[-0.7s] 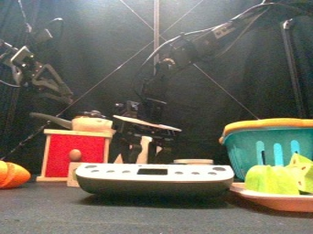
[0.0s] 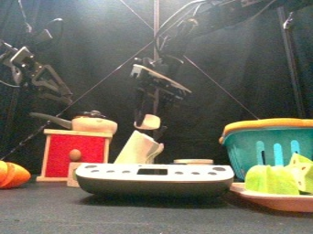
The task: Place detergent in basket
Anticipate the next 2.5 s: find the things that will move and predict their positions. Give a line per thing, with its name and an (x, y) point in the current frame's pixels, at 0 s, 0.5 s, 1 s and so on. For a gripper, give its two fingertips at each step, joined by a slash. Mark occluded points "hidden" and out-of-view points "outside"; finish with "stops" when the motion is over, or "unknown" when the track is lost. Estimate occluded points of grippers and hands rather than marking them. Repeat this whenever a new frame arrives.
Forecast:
small white detergent bottle: (148, 122) (194, 105) (238, 111) hidden (258, 145) (258, 147)
right gripper: (138, 126)/(156, 127) (187, 107)/(204, 108) (234, 118)/(251, 119) (248, 140)/(266, 141) (249, 148)/(269, 149) (248, 150)/(270, 150)

